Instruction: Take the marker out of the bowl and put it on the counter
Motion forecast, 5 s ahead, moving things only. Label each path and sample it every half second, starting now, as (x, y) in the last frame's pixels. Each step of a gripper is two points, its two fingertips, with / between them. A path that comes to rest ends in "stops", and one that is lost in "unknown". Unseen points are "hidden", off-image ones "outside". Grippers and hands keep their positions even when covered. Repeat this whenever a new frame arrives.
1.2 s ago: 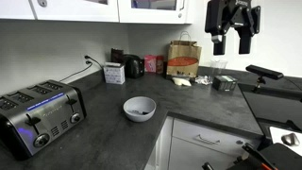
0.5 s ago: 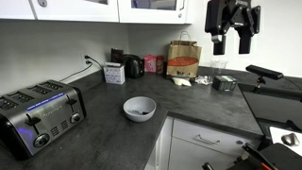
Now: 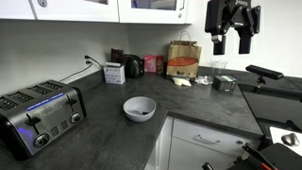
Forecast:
gripper: (243, 54)/(220, 55) (243, 54)/(220, 55) (213, 62)/(190, 63) (173, 74)/(150, 73) (154, 83)/(134, 79) (152, 91)/(136, 86) (150, 101)/(137, 94) (150, 101)/(137, 94) (151, 102)/(142, 93) (146, 108)/(142, 97) (141, 110)/(139, 100)

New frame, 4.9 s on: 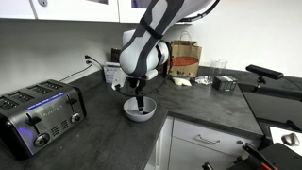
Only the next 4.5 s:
black and gray marker: (138, 112) (138, 112) (139, 112) (140, 111) (139, 106) (137, 96) (163, 86) (183, 91) (186, 99) (188, 107)
gripper: (141, 111)/(140, 100) (140, 116)/(140, 105) (137, 117)/(138, 109) (140, 111)/(140, 109) (135, 111)/(135, 109) (135, 97)/(135, 96) (161, 88)/(160, 87) (180, 93)/(180, 91) (186, 97)/(186, 95) (193, 103)/(191, 95)

